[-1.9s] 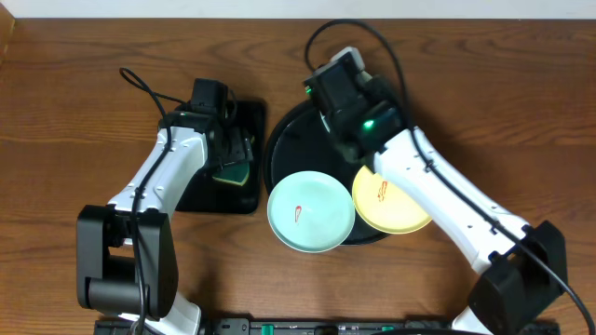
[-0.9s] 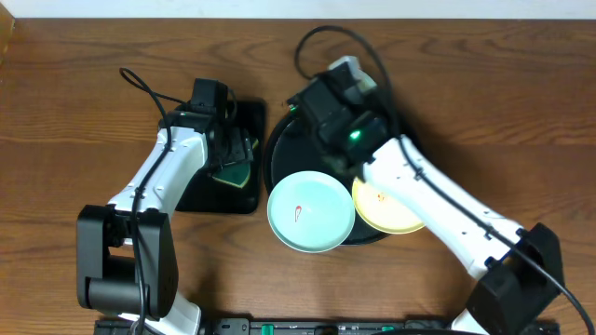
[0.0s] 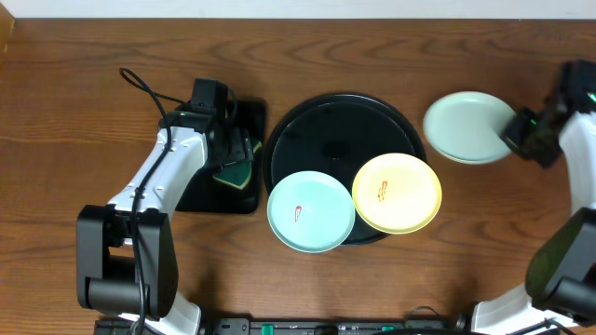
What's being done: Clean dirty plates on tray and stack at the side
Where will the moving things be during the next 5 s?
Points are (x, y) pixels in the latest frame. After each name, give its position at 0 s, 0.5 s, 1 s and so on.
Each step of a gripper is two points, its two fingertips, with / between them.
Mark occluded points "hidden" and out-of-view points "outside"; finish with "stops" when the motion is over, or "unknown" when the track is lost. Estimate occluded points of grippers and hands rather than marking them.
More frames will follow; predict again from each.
pale green plate: (469, 128) (509, 157) stops
yellow plate: (397, 193) (397, 193) (397, 193) (397, 193) (397, 193) (397, 193) (397, 193) (397, 193) (392, 184) (383, 171) (361, 148)
mint blue plate: (311, 211) (311, 211) (311, 211) (311, 211) (311, 211) (311, 211) (311, 211) (311, 211) (306, 207) (301, 203) (300, 204)
green and yellow sponge: (237, 164) (237, 164) (237, 164) (237, 164) (237, 164) (237, 164) (235, 164) (230, 160) (227, 159) (224, 159) (229, 157)
robot's left gripper: (211, 158)/(245, 152) (211, 158)/(246, 152) (210, 162)/(245, 156) (214, 167)/(246, 164) (218, 145)/(251, 150) (225, 153)/(251, 159) (234, 158)/(241, 160) (229, 156)/(236, 157) (224, 151)/(231, 151) stops
robot's right gripper: (515, 147)/(515, 147) (543, 181)/(546, 185) (536, 141)/(551, 156) (449, 144)/(468, 150) (440, 147)/(459, 151) (440, 152)/(459, 157) (440, 153)/(458, 157) (434, 171)/(449, 174) (432, 202)/(438, 204) (429, 166)/(429, 166) (400, 153)/(400, 153)

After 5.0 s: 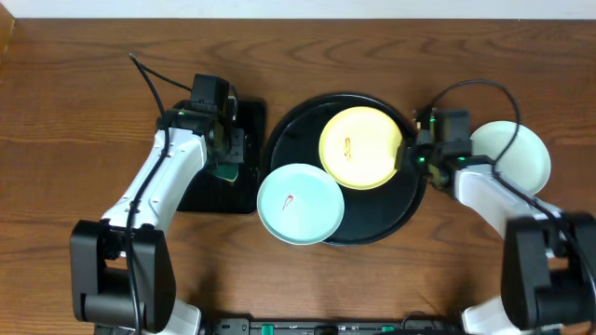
green and yellow sponge: (224, 159) (291, 125) (319, 124) (333, 134) (347, 144) (370, 149) (350, 137) (347, 138) (346, 139) (341, 135) (306, 127)
robot's left gripper: (224, 150)/(231, 150) (278, 111)/(285, 111) (359, 144)/(365, 142) (359, 151)/(366, 150) (346, 142)/(353, 142) (371, 143)/(378, 144) (348, 131)/(355, 132) (359, 136)/(366, 137) (358, 139)/(365, 140) (337, 123)/(344, 125) (301, 95)/(309, 97)
robot's right gripper: (400, 151)/(400, 151) (403, 158)/(403, 158) (403, 159)/(403, 159) (403, 161)/(403, 161) (403, 162)/(403, 162) (404, 163)/(404, 163) stops

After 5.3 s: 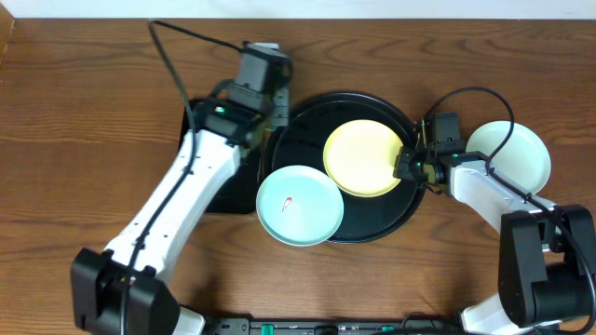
yellow plate: (363, 158) (364, 158) (397, 131) (395, 127) (388, 127) (393, 122) (449, 137) (505, 153) (522, 159) (512, 159) (508, 159)
green and yellow sponge: (262, 126) (261, 130) (223, 138) stops
robot's left gripper: (260, 94)/(269, 95) (256, 117)/(265, 118) (215, 126)/(223, 126) stops
robot's right gripper: (404, 165)/(404, 165) (405, 164)/(405, 164) (441, 128)/(441, 128) (438, 114)/(438, 114) (421, 123)/(421, 123) (426, 122)/(426, 122) (476, 137)/(476, 137) (558, 172)/(558, 172) (552, 161)/(570, 183) (449, 151)/(469, 159) (341, 203)/(358, 198)

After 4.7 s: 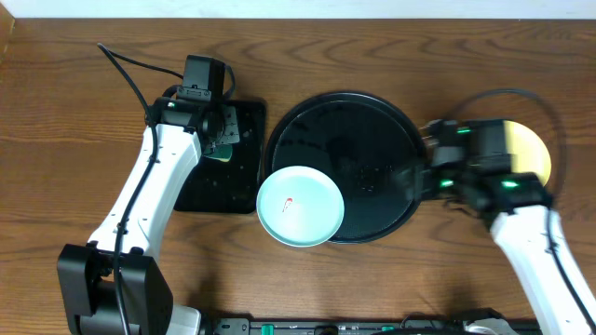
mint blue plate: (300, 206) (300, 206) (318, 194) (339, 176) (344, 172) (345, 172) (346, 172) (347, 167) stops
green and yellow sponge: (220, 140) (220, 140) (220, 140) (227, 137) (275, 148) (332, 161) (335, 164) (341, 156) (359, 160) (337, 162) (334, 162)
robot's left gripper: (212, 129)/(221, 129) (212, 129)/(221, 129) (212, 129)/(221, 129) (219, 129)/(228, 129) (298, 135)/(305, 136) (343, 162)/(350, 161) (329, 160)/(336, 161) (343, 152)/(350, 152) (359, 158)/(366, 159) (327, 155)/(334, 157) (322, 155)/(329, 157)
robot's right gripper: (390, 177)/(410, 176) (339, 206)/(356, 206) (354, 199)/(354, 199) (385, 174)/(385, 174) stops

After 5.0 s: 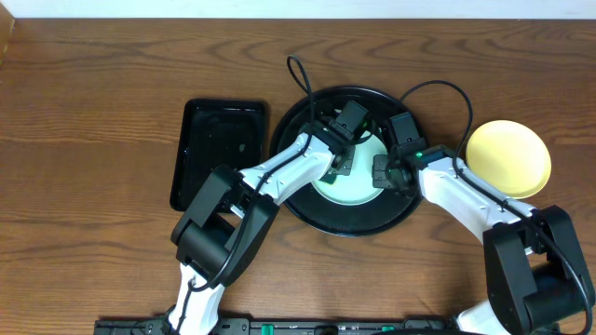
mint blue plate: (347, 166) (346, 172) (344, 174) stops
green and yellow sponge: (334, 162) (317, 147) (247, 153) (221, 161) (224, 171) (224, 174) (225, 170) (227, 168) stops
robot's left gripper: (322, 155)/(329, 157) (297, 136)/(305, 139) (221, 135)/(229, 135) (212, 169)/(234, 165) (210, 155)/(223, 152) (223, 167)/(224, 167) (218, 163)/(227, 161) (218, 176)/(222, 176) (223, 180)/(224, 180) (207, 185)/(228, 181) (202, 172)/(233, 166)

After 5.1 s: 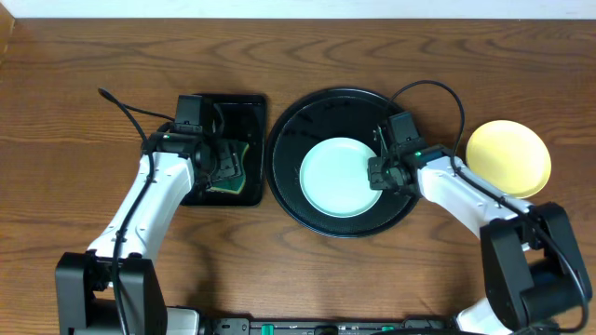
mint blue plate: (341, 177) (339, 176) (362, 141) (364, 138) (366, 134) (372, 134) (386, 146) (469, 147) (518, 158) (508, 157) (508, 157)
robot's right gripper: (378, 175)/(384, 174) (382, 164)/(382, 164) (402, 126)/(402, 126) (398, 125)/(398, 125) (388, 130)/(388, 130) (392, 130)/(392, 130) (423, 145)/(423, 145) (532, 163)/(532, 163) (557, 176)/(566, 191) (534, 149)/(547, 163) (449, 154)/(469, 157)

